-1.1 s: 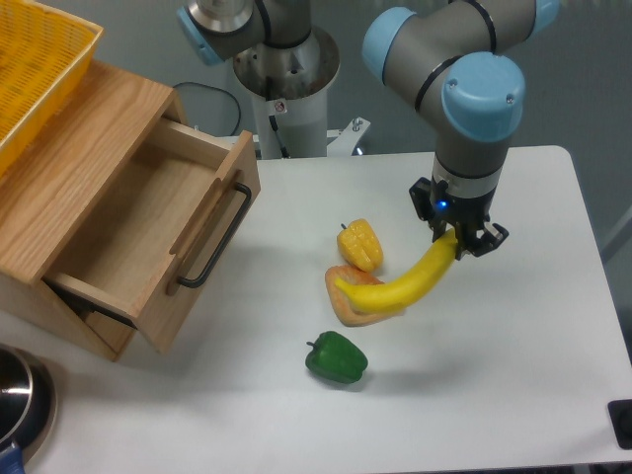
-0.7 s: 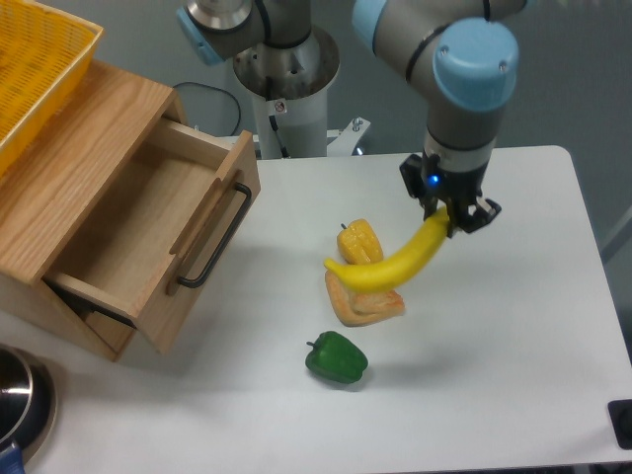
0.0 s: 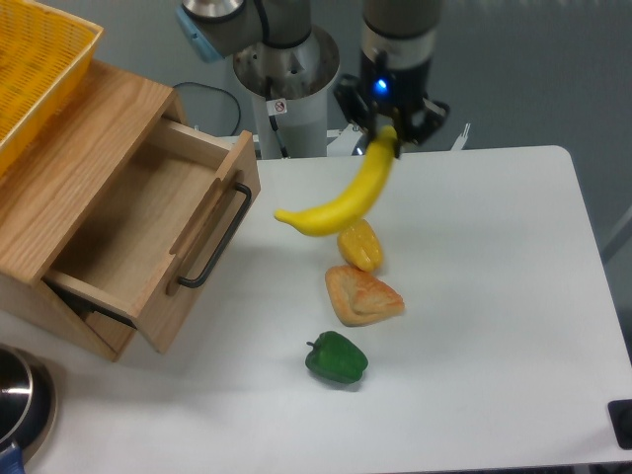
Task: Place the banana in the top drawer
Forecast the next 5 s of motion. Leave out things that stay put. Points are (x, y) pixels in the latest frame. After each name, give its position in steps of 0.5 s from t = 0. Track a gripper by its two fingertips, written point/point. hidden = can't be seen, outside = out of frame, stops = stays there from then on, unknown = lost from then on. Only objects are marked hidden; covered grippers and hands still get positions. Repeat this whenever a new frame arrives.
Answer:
yellow banana: (347, 196) (279, 171) (203, 151) (186, 164) (172, 177) (169, 188) (159, 205) (152, 220) (149, 226) (151, 228) (165, 222)
gripper: (391, 151)/(379, 147) (321, 125)/(310, 123) (249, 108)/(237, 105) (225, 117)/(214, 113) (217, 136)/(206, 132) (216, 142)/(204, 138) (202, 162)/(191, 158) (196, 174)/(184, 171) (194, 183)/(182, 179) (198, 187)/(172, 179) (204, 189)/(169, 178)

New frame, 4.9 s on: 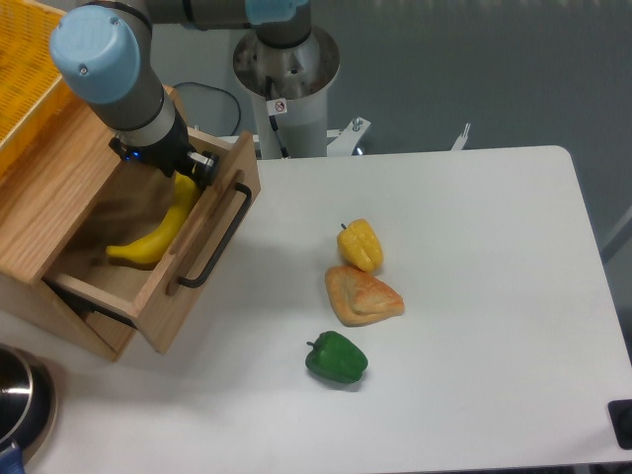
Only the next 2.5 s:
gripper: (202, 189)/(169, 178) (203, 186)/(168, 174) (206, 172)/(169, 160) (218, 154)/(180, 142) (288, 162)/(229, 144) (383, 207)/(326, 185)

